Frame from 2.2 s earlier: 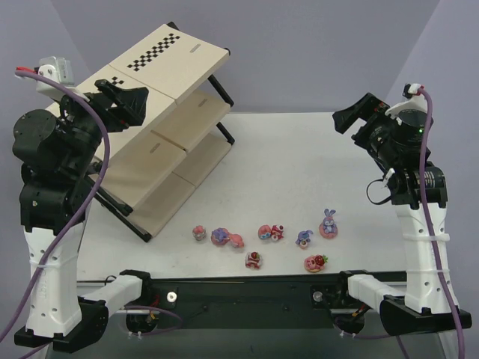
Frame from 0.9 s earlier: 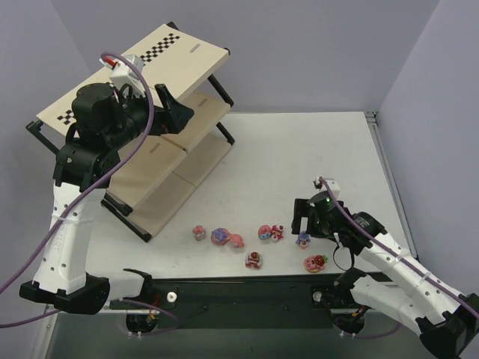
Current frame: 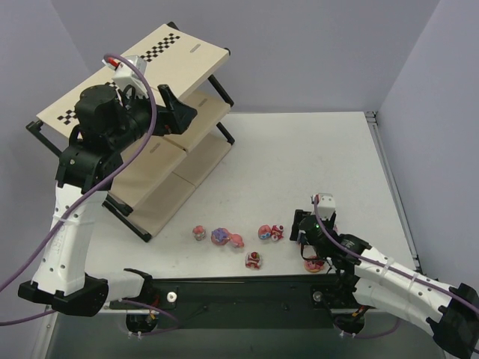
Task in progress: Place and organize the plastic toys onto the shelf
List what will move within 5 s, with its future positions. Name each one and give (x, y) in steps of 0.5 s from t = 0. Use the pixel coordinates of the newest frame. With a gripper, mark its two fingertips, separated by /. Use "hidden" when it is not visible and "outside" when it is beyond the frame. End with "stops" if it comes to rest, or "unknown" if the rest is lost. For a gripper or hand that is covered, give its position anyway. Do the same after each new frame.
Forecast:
small purple bunny with cake: (304, 239) (304, 239) hidden hidden (297, 185) (293, 186) (289, 186) (286, 187) (277, 171) (243, 105) (210, 49)
robot's left gripper: (169, 110)/(196, 110) (169, 108)/(195, 107) (168, 104)/(195, 104) (200, 116)/(222, 126) (255, 170)/(269, 192) (276, 171)/(288, 193) (282, 175)/(294, 191) (291, 178)/(296, 184) (285, 174)/(292, 181) (234, 83)/(244, 88) (203, 46)/(213, 50)
robot's right gripper: (293, 228)/(310, 229) (293, 229)/(310, 231) (300, 229)/(306, 230) (298, 193)/(304, 194) (291, 169)/(298, 171) (283, 176)/(290, 177) (283, 173)/(289, 174) (282, 170)/(288, 172) (288, 162)/(306, 169) (302, 161)/(320, 168) (300, 163)/(319, 170)

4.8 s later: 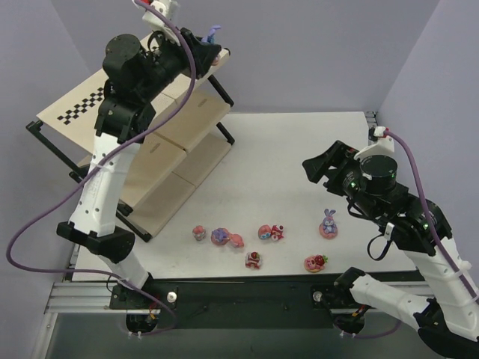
small purple bunny with cake: (213, 48) (206, 49) (199, 51) (195, 52) stops
robot's left gripper: (209, 41)/(220, 46) (193, 49)/(202, 52) (191, 44)/(200, 46) (192, 47)/(201, 48) (190, 48)/(200, 48) (187, 47)/(201, 47) (180, 44)/(202, 44) (166, 34)/(192, 41) (234, 140)/(247, 162) (193, 142)/(219, 153) (179, 140)/(207, 148)
robot's right gripper: (303, 162)/(321, 169) (296, 166)/(316, 173) (295, 170)/(314, 177) (297, 171)/(315, 179) (297, 171)/(316, 179) (299, 172)/(317, 180) (298, 173)/(317, 181) (296, 175)/(315, 182) (286, 198)/(305, 202) (233, 230)/(246, 221) (215, 242)/(224, 233)

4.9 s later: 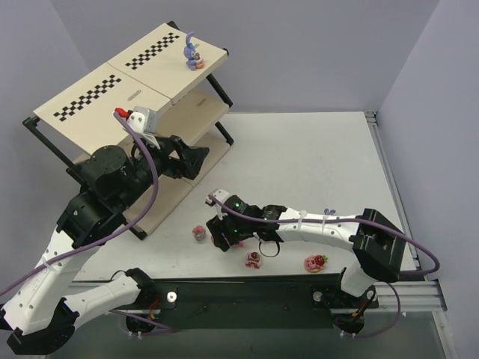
purple bunny sitting in pink donut: (220, 236) (217, 235) (228, 206) (245, 210) (256, 216) (246, 228) (244, 230) (242, 222) (240, 214) (237, 206) (202, 135)
robot's left gripper: (180, 140)/(207, 148) (174, 137)/(203, 145) (183, 136)/(212, 146) (232, 152)/(246, 173) (248, 182)/(245, 206) (255, 203)/(252, 220) (254, 220)/(251, 231) (253, 225)/(252, 234) (252, 226)/(251, 232) (243, 204)/(246, 210) (201, 122)/(209, 127)
robot's right gripper: (216, 243)/(225, 234) (215, 231)/(216, 230) (224, 206)/(226, 205) (255, 189)/(256, 188) (263, 209)/(264, 207) (251, 218)/(252, 216) (250, 220)/(251, 218) (248, 222)/(248, 220) (247, 222)/(248, 220) (252, 202)/(268, 185) (275, 178)/(298, 171)

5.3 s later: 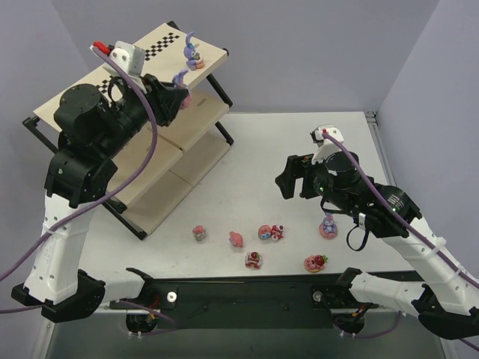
purple bunny sitting in pink donut: (180, 91) (165, 82) (157, 78) (156, 81) stops
robot's left gripper: (175, 85)/(185, 89) (159, 70)/(169, 73) (151, 70)/(160, 73) (153, 75)/(162, 77) (153, 75)/(161, 77) (147, 73)/(167, 77) (124, 58)/(154, 64) (209, 98)/(224, 120) (251, 143)/(261, 163) (251, 146)/(262, 165) (259, 160)/(271, 179)
robot's right gripper: (276, 178)/(299, 173) (278, 181)/(300, 176) (277, 180)/(300, 176) (278, 181)/(300, 177) (278, 183)/(300, 179) (279, 183)/(301, 180) (291, 177)/(314, 179) (330, 198)/(350, 212) (329, 205)/(342, 217) (329, 212)/(331, 214) (323, 206)/(325, 207)

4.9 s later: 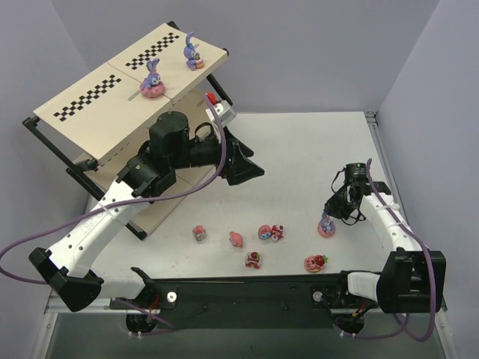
purple bunny reclining on pink donut: (326, 224) (316, 198) (306, 195) (306, 192) (305, 190) (300, 186) (246, 147) (183, 126) (145, 110) (119, 102) (103, 97)
robot's left gripper: (254, 153)/(265, 171) (281, 184)/(294, 203) (300, 188)/(312, 209) (302, 181)/(315, 197) (303, 180)/(315, 192) (295, 180)/(307, 191) (236, 134)/(250, 144) (169, 118)/(187, 127) (128, 101)/(148, 104) (105, 96)/(116, 94) (103, 89)/(110, 91)
robot's right gripper: (325, 211)/(326, 212) (320, 184)/(321, 185) (307, 182)/(308, 183) (308, 180)/(309, 181) (310, 177)/(310, 178) (305, 171)/(312, 184) (314, 163)/(322, 177) (309, 166)/(317, 179) (304, 166)/(313, 179) stops

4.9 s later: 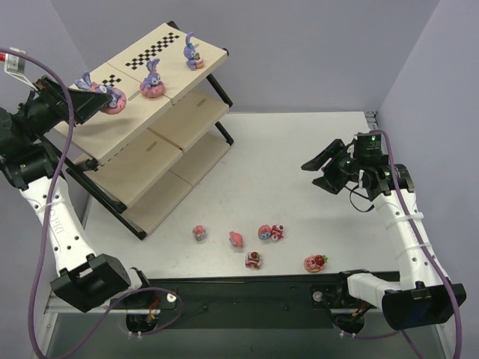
purple bunny reclining on pink donut: (104, 96) (101, 98) (109, 118) (107, 121) stops
robot's left gripper: (106, 93)/(110, 93) (96, 95)/(108, 96) (106, 116)/(118, 115) (104, 120)/(119, 119) (99, 124)/(120, 122) (84, 122)/(111, 118) (77, 112)/(112, 114) (168, 125)/(182, 138) (244, 158)/(262, 178) (246, 181)/(269, 199) (226, 180)/(252, 196)
robot's right gripper: (303, 167)/(311, 179) (300, 169)/(309, 180) (299, 168)/(308, 178) (297, 169)/(306, 180) (298, 169)/(306, 180) (298, 170)/(306, 180) (298, 170)/(307, 181) (298, 171)/(307, 182) (298, 181)/(309, 191) (276, 205)/(292, 208) (257, 224)/(269, 221)

